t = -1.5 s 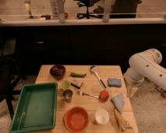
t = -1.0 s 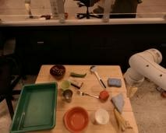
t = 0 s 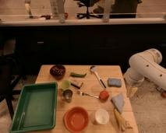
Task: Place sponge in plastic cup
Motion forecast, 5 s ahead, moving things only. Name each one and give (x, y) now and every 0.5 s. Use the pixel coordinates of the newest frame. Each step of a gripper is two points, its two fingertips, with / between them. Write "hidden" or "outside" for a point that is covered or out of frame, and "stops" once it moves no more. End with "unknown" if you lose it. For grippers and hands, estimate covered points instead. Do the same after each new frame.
robot's right gripper: (128, 96)/(123, 77) (128, 96)/(123, 77) (130, 94)/(126, 75) (128, 89)/(125, 72) (126, 88)/(122, 72) (126, 88)/(122, 72) (124, 87)/(123, 71) (122, 84)/(121, 68) (121, 83)/(121, 68) (119, 84)/(119, 70) (118, 85)/(117, 72)

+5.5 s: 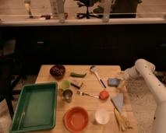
blue sponge: (115, 83) (114, 82) (112, 80) (112, 80) (112, 78) (111, 76) (106, 75) (101, 74) (99, 74) (93, 74) (86, 74)
robot's right gripper: (118, 87)/(117, 73) (117, 87)/(116, 73) (115, 83)/(114, 77) (115, 80)/(115, 79) (116, 79)/(116, 78) (115, 73)/(115, 73) (107, 72)/(107, 71) (103, 72)/(103, 71) (103, 72)/(103, 71) (97, 72)/(97, 71) (88, 72)/(88, 72)

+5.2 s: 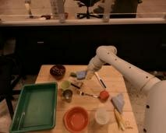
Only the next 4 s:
blue sponge: (83, 75) (76, 77) (70, 79) (66, 80) (63, 81) (61, 82) (61, 81) (61, 82) (61, 83)
robot's right gripper: (86, 73)/(86, 72) (77, 75)/(77, 75) (73, 77)/(73, 76) (70, 78)/(69, 77) (66, 79)/(66, 78) (65, 80)/(65, 78) (66, 84)/(64, 74) (67, 86)/(64, 72) (67, 86)/(64, 72)

